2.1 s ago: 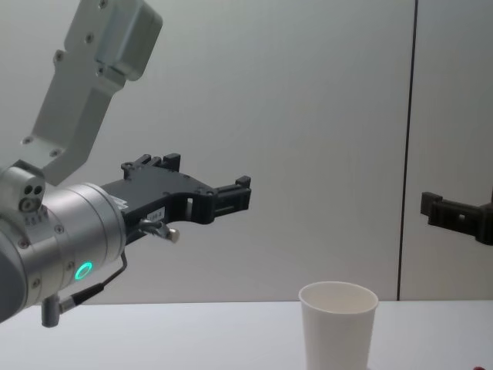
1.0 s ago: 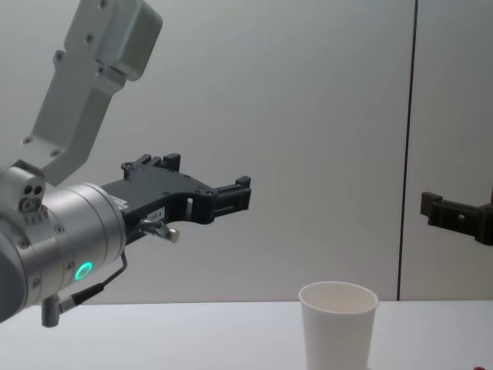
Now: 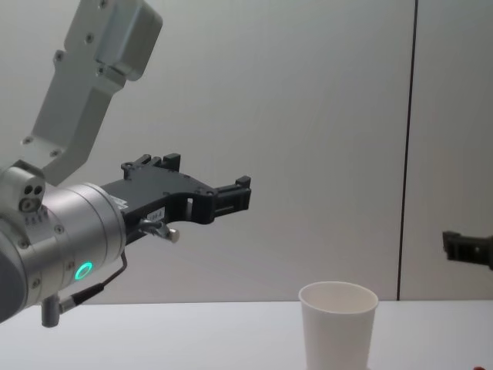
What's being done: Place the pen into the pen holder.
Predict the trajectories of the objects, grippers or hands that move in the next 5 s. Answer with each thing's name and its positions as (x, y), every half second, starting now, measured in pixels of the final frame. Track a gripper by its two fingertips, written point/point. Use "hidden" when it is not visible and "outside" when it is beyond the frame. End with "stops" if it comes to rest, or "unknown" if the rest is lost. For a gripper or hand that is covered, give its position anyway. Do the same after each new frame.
black marker with red ends: (480, 368) (480, 368) (480, 368) (480, 368) (480, 368) hidden hidden hidden hidden (482, 351) (479, 325)
right gripper: (449, 241)/(491, 234) (459, 273)/(491, 267) (458, 306)/(491, 302) (459, 335)/(491, 332) (457, 356)/(491, 356) (450, 366)/(491, 367) (448, 368)/(491, 368) (453, 368)/(477, 368) (459, 368)/(472, 368) (459, 343)/(472, 342) (451, 292)/(465, 291)

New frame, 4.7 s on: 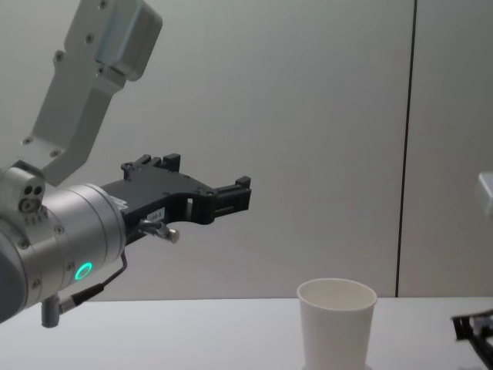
black marker with red ends: (482, 351) (478, 307) (446, 258) (412, 214) (373, 192) (351, 199) (347, 219) (344, 238) (341, 253) (340, 264) (332, 291)
right gripper: (458, 326)/(471, 325) (447, 270)/(461, 268) (417, 209)/(433, 208) (386, 154)/(403, 154) (352, 130)/(368, 130) (331, 137)/(347, 136) (327, 156)/(343, 156) (324, 174)/(340, 173) (321, 186)/(338, 184) (320, 191)/(337, 190) (319, 194)/(360, 190)

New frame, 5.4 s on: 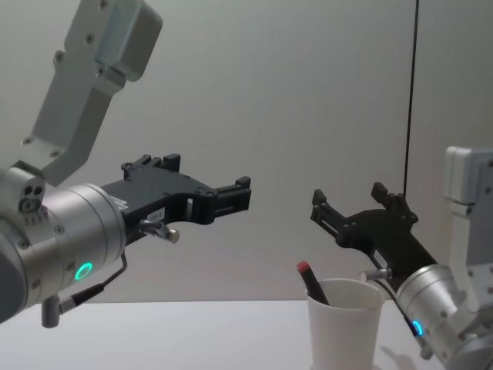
left gripper: (173, 160)/(243, 183) (173, 160)/(243, 183) (173, 160)/(243, 183) (173, 160)/(243, 183) (173, 160)/(243, 183) (173, 160)/(243, 183) (173, 160)/(243, 183) (169, 170)/(240, 193) (148, 210)/(221, 228) (123, 261)/(197, 271) (98, 321)/(170, 326)
right gripper: (318, 197)/(378, 190) (347, 192)/(408, 188) (395, 197)/(460, 190) (442, 210)/(491, 202) (483, 220)/(491, 214) outside outside outside outside outside outside

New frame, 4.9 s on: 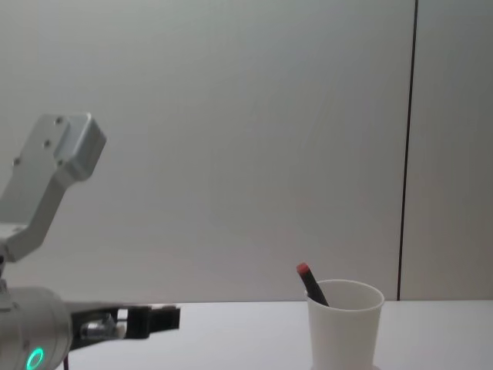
black and clear ballpoint pen: hidden hidden hidden hidden hidden hidden hidden hidden (141, 361) (138, 320) (172, 264)
left gripper: (100, 310)/(173, 315) (89, 368)/(159, 368) (94, 368)/(165, 368) (104, 368)/(173, 368) (112, 368)/(177, 368) (122, 368)/(166, 368) (131, 368)/(143, 368) (125, 368)/(136, 368) (112, 368)/(124, 368) (112, 344)/(126, 346) (143, 285)/(159, 289)

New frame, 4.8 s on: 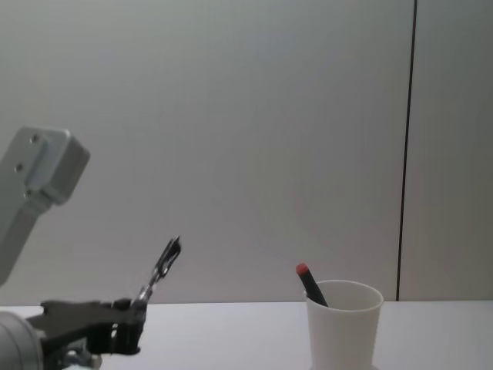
black and clear ballpoint pen: (152, 284) (203, 234) (272, 200) (330, 194) (351, 206) (377, 221) (414, 243) (434, 267) (438, 275) stops
left gripper: (124, 305)/(139, 309) (173, 254)/(189, 258) (240, 221)/(255, 227) (296, 215)/(310, 221) (317, 226)/(332, 232) (342, 240)/(357, 246) (377, 262)/(394, 268) (394, 287)/(412, 294) (397, 294)/(415, 302) stops

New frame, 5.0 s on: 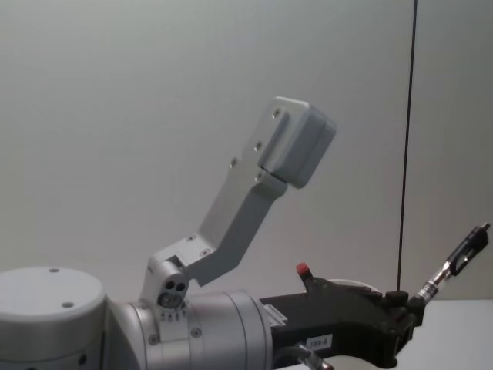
right gripper: outside outside outside outside outside outside (471, 237)/(491, 291) (453, 239)/(484, 292) (442, 229)/(475, 281) (438, 227)/(467, 276) (434, 229)/(460, 272)

